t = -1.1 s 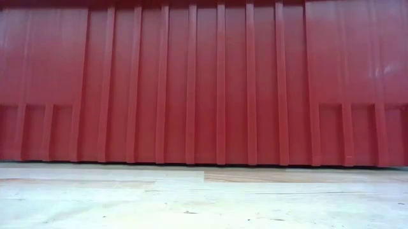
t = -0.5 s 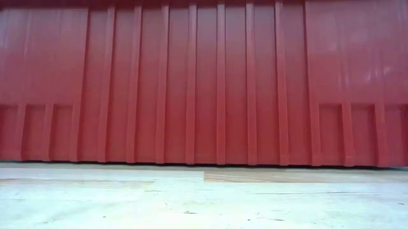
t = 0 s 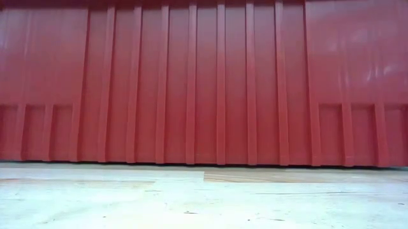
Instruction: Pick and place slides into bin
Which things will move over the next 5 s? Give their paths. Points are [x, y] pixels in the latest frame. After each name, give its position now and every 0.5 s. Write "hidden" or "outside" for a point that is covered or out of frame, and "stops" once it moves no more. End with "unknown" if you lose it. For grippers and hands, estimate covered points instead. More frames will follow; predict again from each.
red plastic bin: [203, 82] [203, 82] [203, 82] [203, 82] [203, 82] [203, 82] [201, 82] [198, 82] [194, 81] stops

